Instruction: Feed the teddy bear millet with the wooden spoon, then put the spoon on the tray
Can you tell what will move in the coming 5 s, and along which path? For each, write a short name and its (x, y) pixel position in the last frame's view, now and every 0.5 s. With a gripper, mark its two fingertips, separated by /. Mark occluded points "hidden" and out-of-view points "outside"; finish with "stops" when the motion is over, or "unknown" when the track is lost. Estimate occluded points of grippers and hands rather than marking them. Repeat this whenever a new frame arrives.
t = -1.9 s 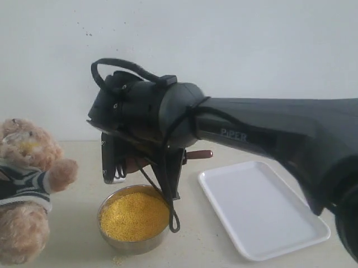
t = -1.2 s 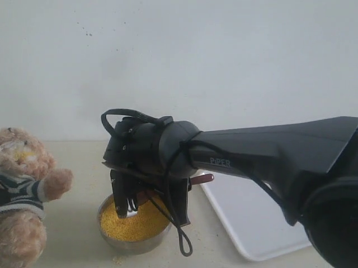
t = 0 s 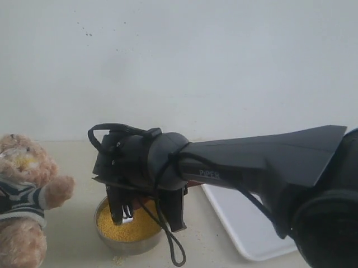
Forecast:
wooden spoon: (158, 195) (147, 187) (148, 199) (148, 193) (147, 178) (148, 186) (150, 201) (151, 206) (153, 204) (155, 200) (149, 197)
robot's left gripper: (4, 212)/(17, 203) (10, 209)/(22, 200) (10, 209)/(22, 200) (10, 209)/(22, 200) (13, 207)/(25, 198) stops
robot's right gripper: (183, 194)/(181, 187) (177, 173)/(174, 167) (179, 195)/(175, 189) (173, 179)/(170, 174) (157, 162)/(153, 157) (174, 166)/(170, 162) (173, 187)/(168, 183) (173, 194)/(168, 190) (174, 196)/(170, 191) (178, 199)/(173, 194) (169, 198)/(166, 193)

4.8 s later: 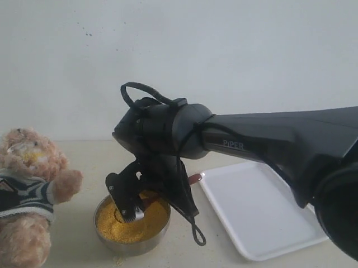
wooden spoon: (157, 197) (156, 199) (157, 197) (151, 191) (147, 183) (136, 187) (105, 206) (86, 219) (92, 212) (91, 203) hidden
teddy bear in striped sweater: (27, 199) (32, 210) (37, 226) (42, 242) (50, 259) (55, 264) (52, 255) (51, 252) (51, 251) (51, 250) (51, 247)
robot's left gripper: (14, 207)/(25, 198) (21, 219)/(32, 210) (25, 239)/(36, 229) (25, 263)/(36, 254) outside outside outside/(53, 267) outside outside outside outside/(56, 265)
robot's right gripper: (176, 198)/(173, 193) (178, 208)/(176, 202) (172, 217)/(173, 211) (160, 198)/(161, 193) (152, 202)/(156, 197) (136, 208)/(142, 205) (112, 226)/(118, 221) (95, 245)/(100, 238) (109, 224)/(113, 216) (101, 217)/(103, 209) (114, 204)/(116, 196)

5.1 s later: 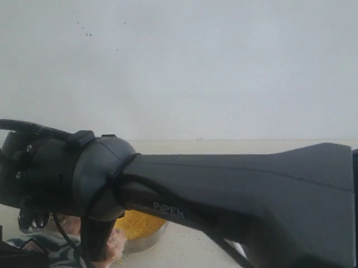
wooden spoon: hidden hidden (109, 187) hidden hidden (142, 130) (210, 132) (273, 183) (261, 178) (255, 182) (252, 190)
teddy bear in striped sweater: (51, 247) (51, 245) (49, 241) (48, 237) (49, 234) (52, 227) (49, 206) (40, 191) (40, 192) (39, 195) (39, 197)
robot's left gripper: outside/(56, 263) outside/(57, 259) outside/(58, 256) (51, 265)/(58, 252) (50, 258)/(57, 245) (50, 249)/(56, 235) (54, 221)/(56, 208) (39, 198)/(43, 191) (39, 198)/(43, 192) (36, 201)/(42, 195) (36, 202)/(42, 196)
robot's right gripper: (125, 208)/(126, 200) (130, 208)/(131, 200) (121, 190)/(122, 181) (122, 178)/(123, 170) (131, 168)/(132, 160) (155, 145)/(159, 139) (220, 153)/(225, 150) (268, 199)/(273, 198) (258, 186)/(263, 185) (250, 197)/(255, 196) (247, 201)/(259, 198)

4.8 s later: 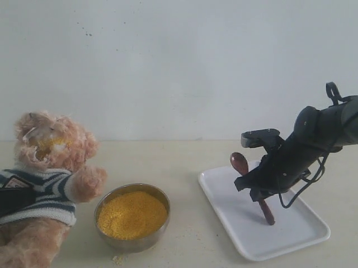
teddy bear in striped sweater: (39, 197) (39, 197) (39, 195) (40, 195) (40, 195) (40, 194) (41, 196) (42, 197) (43, 199) (50, 208) (51, 219)
robot's left gripper: (36, 202)/(42, 196) (36, 202)/(42, 196) (37, 201)/(43, 194) (38, 202)/(43, 194) (39, 204)/(44, 197) (39, 202)/(43, 194) (39, 204)/(44, 197) (40, 206)/(44, 198) (40, 208)/(45, 200) (52, 219)/(59, 213) (51, 219)/(59, 213)
robot's right gripper: (249, 200)/(256, 198) (246, 189)/(260, 186) (276, 153)/(277, 153) outside outside outside outside outside outside outside outside

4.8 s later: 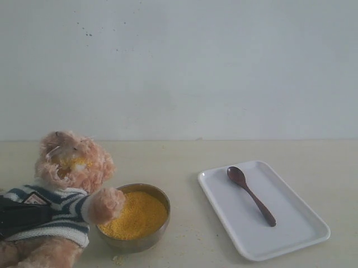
teddy bear in striped sweater: (54, 213) (47, 227) (44, 240) (51, 250) (51, 238) stops
robot's left gripper: (51, 219)/(59, 213) (52, 224)/(60, 218) (34, 244)/(45, 238) outside/(71, 254) (36, 243)/(66, 228) outside/(20, 156) outside outside outside outside outside

